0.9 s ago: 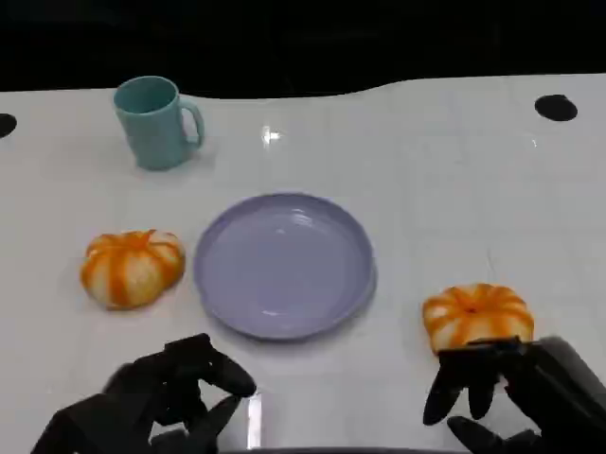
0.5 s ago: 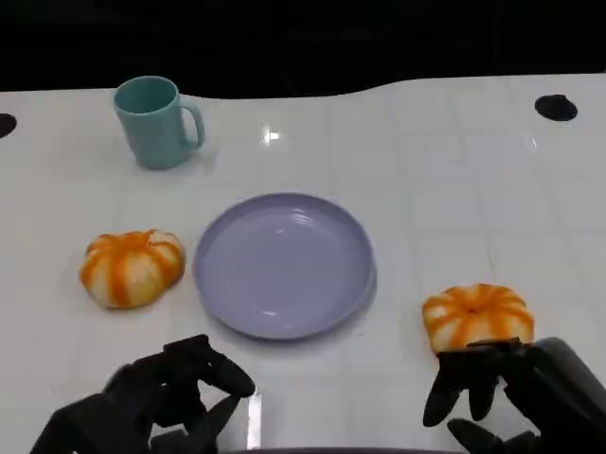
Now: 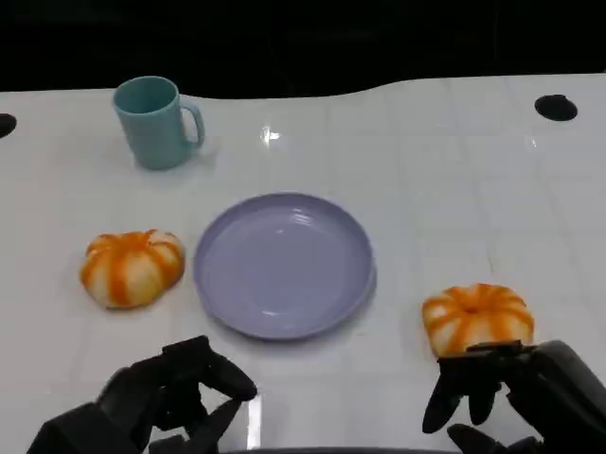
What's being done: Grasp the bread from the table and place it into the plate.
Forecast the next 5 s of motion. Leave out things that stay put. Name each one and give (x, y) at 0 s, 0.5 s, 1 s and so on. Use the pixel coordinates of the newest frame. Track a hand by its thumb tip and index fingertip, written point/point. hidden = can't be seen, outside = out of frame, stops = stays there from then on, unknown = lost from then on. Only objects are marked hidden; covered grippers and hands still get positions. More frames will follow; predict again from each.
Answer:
orange striped bread roll: (477, 330) (477, 330) (477, 330) (477, 330) (477, 330) (477, 330) (469, 319) (462, 301) (426, 271) (382, 239) (322, 233)
left robot hand: (240, 400)/(255, 393) (235, 390)/(251, 385) (234, 386)/(250, 381) (237, 382)/(252, 377) (242, 378)/(256, 374) stops
right robot hand: (449, 429)/(425, 430) (447, 419)/(413, 409) (455, 409)/(411, 333) (486, 392)/(425, 280) (505, 388)/(437, 281) (498, 387)/(437, 293) (476, 366)/(429, 286) (458, 342)/(428, 285) (419, 312)/(395, 261) (375, 282)/(353, 231) (317, 273)/(291, 226)

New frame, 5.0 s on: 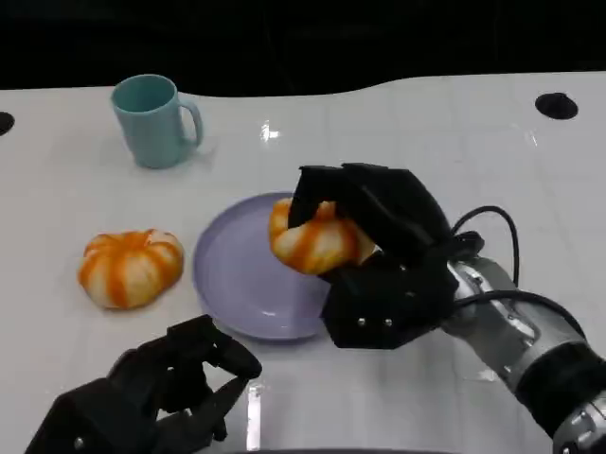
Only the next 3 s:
orange striped bread roll: (322, 233) (306, 246) (299, 265) (293, 285) stops
right robot hand: (317, 273)/(291, 226) (319, 277)/(269, 223) (335, 298)/(287, 233) (350, 319)/(305, 242) (399, 355)/(365, 316) (441, 389)/(418, 382) (454, 409)/(437, 407)

